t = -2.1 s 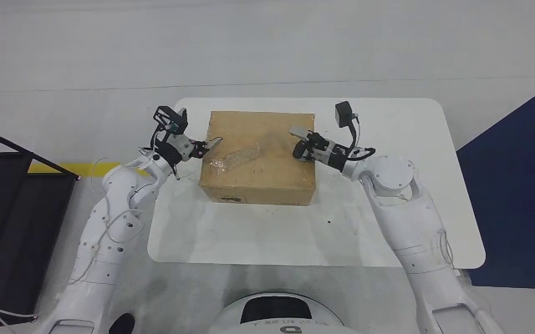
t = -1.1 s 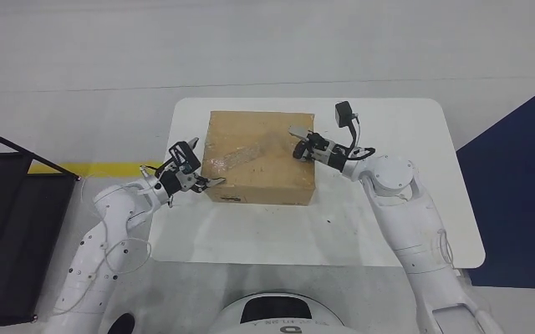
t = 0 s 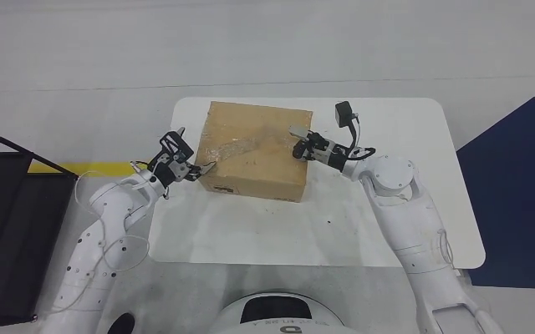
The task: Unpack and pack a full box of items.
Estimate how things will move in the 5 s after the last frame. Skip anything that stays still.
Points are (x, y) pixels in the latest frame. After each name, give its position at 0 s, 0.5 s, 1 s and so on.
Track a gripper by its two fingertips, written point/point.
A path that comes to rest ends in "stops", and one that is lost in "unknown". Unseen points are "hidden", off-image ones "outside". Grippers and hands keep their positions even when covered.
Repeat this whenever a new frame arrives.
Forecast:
clear tape strip: (250, 146) (249, 144) (249, 140) (249, 139) (249, 139) (261, 137) stops
robot's left gripper: (181, 128)/(216, 166) (168, 123)/(207, 157) (149, 110)/(196, 133) (133, 116)/(180, 128) (142, 135)/(183, 139) (179, 130)/(217, 145) (166, 119)/(206, 130) (175, 120)/(199, 115) (196, 117)/(210, 110) (203, 111)/(204, 111) (192, 108)/(192, 108)

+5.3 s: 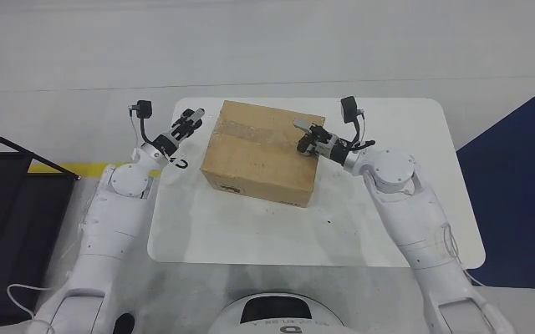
robot's left gripper: (197, 113)/(203, 109) (209, 126)/(211, 113) (220, 120)/(221, 114) (216, 112)/(216, 112) (208, 119)/(208, 119) (208, 125)/(208, 125) (210, 127)/(210, 127) (213, 128)/(214, 128) (215, 127)/(215, 127) (212, 128)/(213, 127) (203, 134)/(210, 125)
robot's right gripper: (292, 118)/(302, 142) (294, 121)/(304, 144) (297, 124)/(306, 147) (299, 125)/(308, 148) (297, 123)/(307, 146) (297, 122)/(307, 145) (298, 120)/(308, 143) (300, 119)/(309, 143) (283, 125)/(293, 146) (258, 119)/(273, 143) (246, 119)/(263, 143)

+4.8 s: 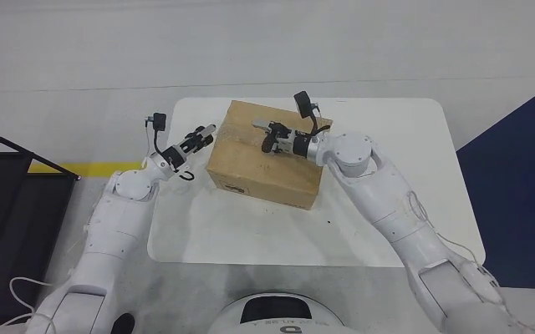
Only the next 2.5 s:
brown cardboard box: (270, 154) (270, 154) (271, 154) (276, 154) (282, 154) (282, 154)
clear tape strip: (270, 140) (270, 140) (271, 140) (276, 140) (282, 140) (282, 140)
robot's left gripper: (209, 131)/(214, 125) (187, 139)/(201, 131) (202, 149)/(225, 152) (210, 150)/(232, 155) (213, 149)/(235, 155) (182, 133)/(205, 134)
robot's right gripper: (250, 119)/(267, 144) (239, 116)/(257, 142) (231, 110)/(248, 137) (219, 111)/(239, 139) (207, 106)/(225, 135) (308, 80)/(297, 106)

